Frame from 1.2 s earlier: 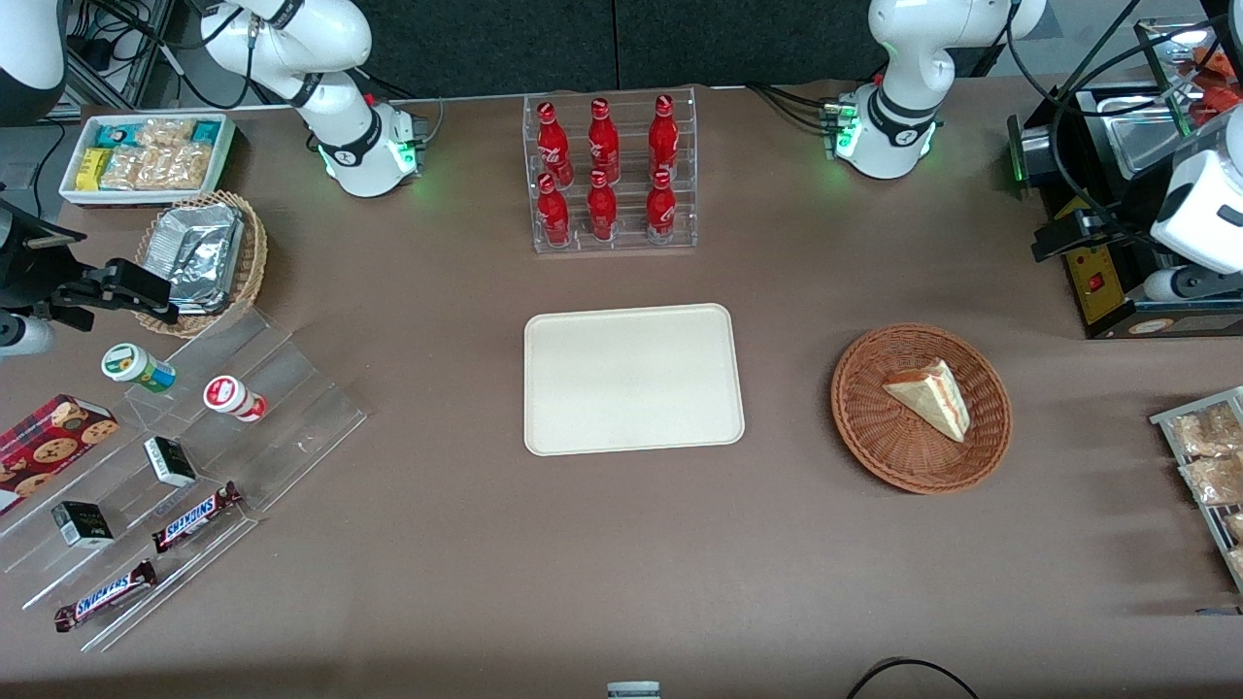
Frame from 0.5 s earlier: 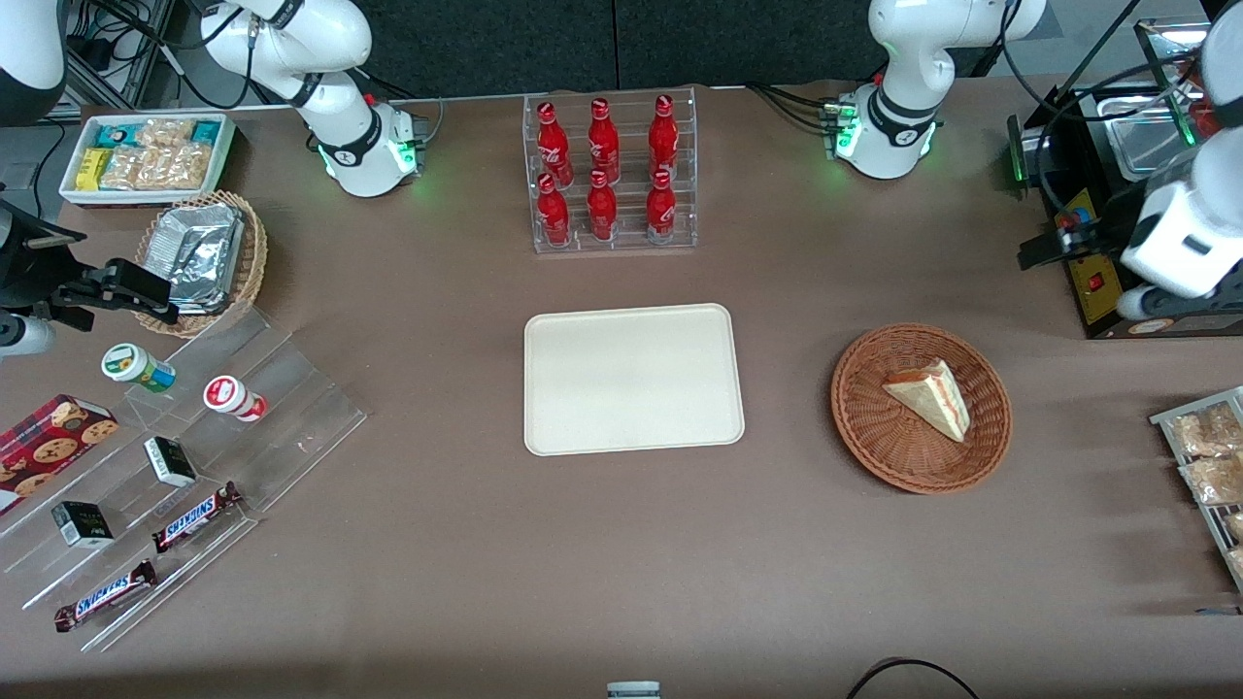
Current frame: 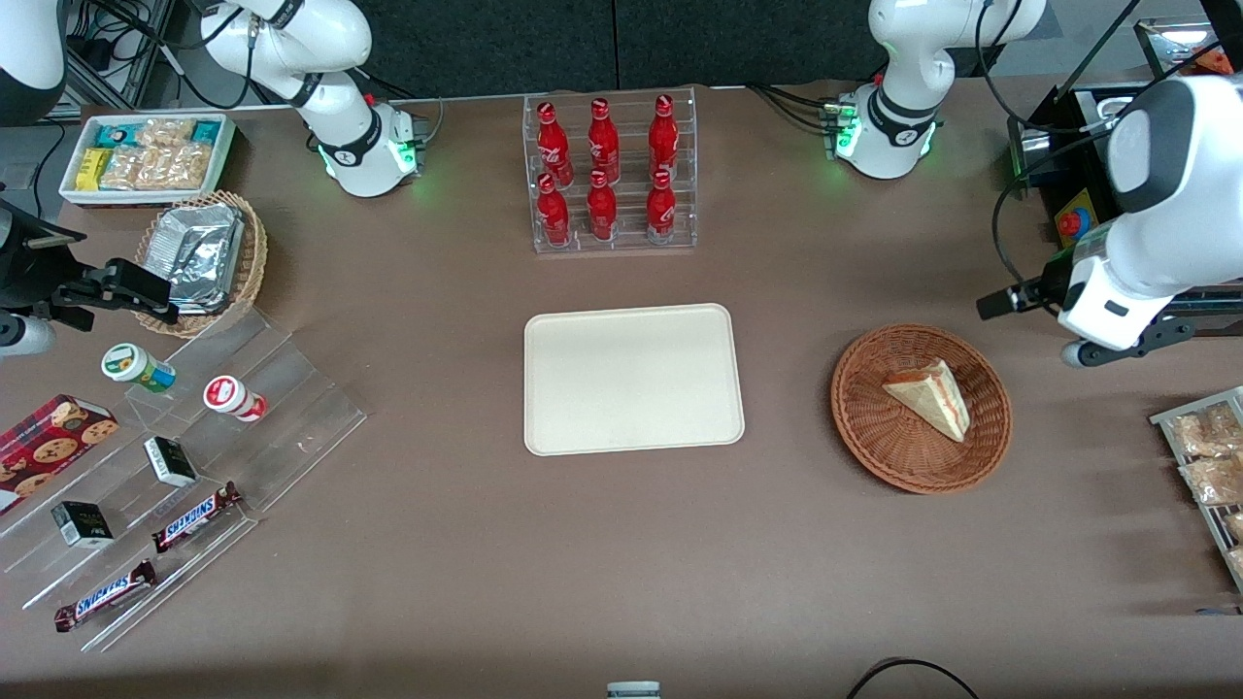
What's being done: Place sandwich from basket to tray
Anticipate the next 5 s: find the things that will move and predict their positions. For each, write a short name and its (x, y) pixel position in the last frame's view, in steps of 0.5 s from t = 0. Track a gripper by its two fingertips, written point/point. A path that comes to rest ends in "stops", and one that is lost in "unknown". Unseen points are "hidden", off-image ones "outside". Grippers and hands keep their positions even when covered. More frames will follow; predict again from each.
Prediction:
triangular sandwich: (932, 398) (932, 398) (932, 398) (932, 398) (932, 398) (933, 398) (937, 399) (915, 397) (817, 393) (732, 391) (653, 390)
gripper: (983, 311)/(1045, 293) (948, 351)/(998, 322) (942, 383)/(979, 347) (932, 399)/(965, 362) (922, 402)/(953, 366) (917, 395)/(941, 366) (929, 386)/(938, 376) (913, 381)/(920, 375) (806, 362)/(815, 358) (708, 356)/(717, 354) (650, 359)/(659, 358)

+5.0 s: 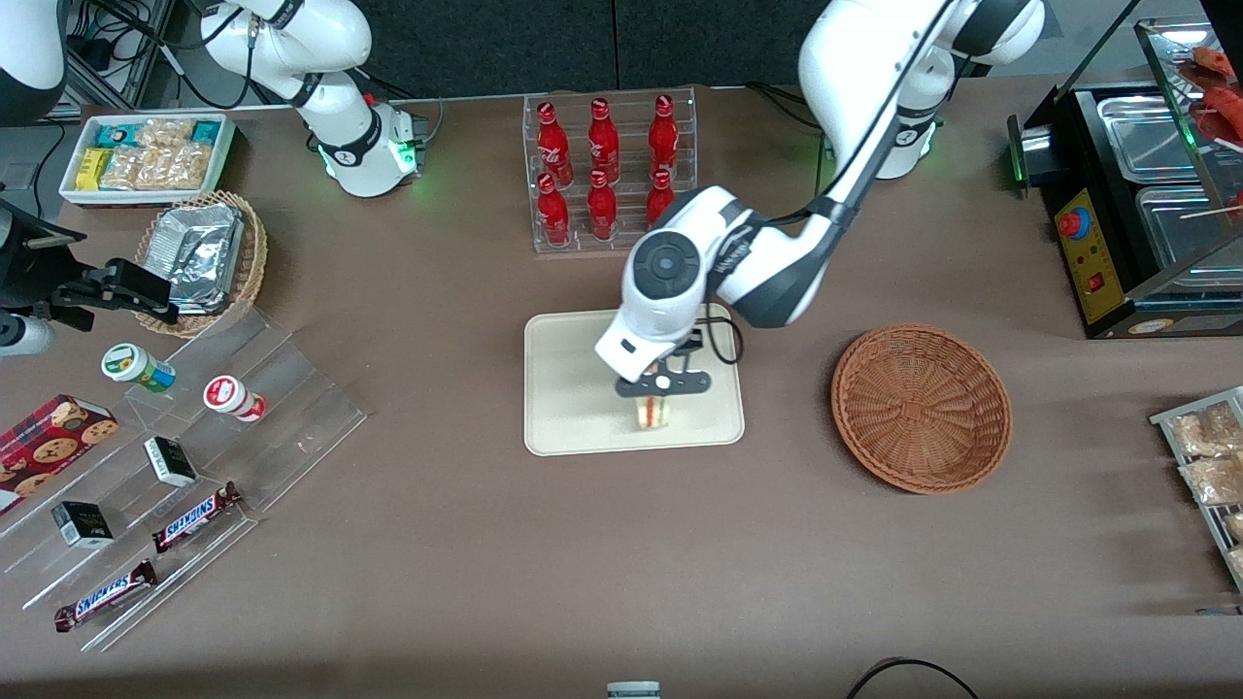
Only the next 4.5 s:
gripper: (650, 359)/(659, 358) (630, 357)/(638, 357) (629, 364)/(637, 363) (628, 363)/(636, 363) (615, 361)/(645, 360) (600, 365)/(652, 361) (611, 366)/(666, 361) (682, 388)/(741, 374) (790, 396)/(856, 385) (884, 371)/(952, 365)

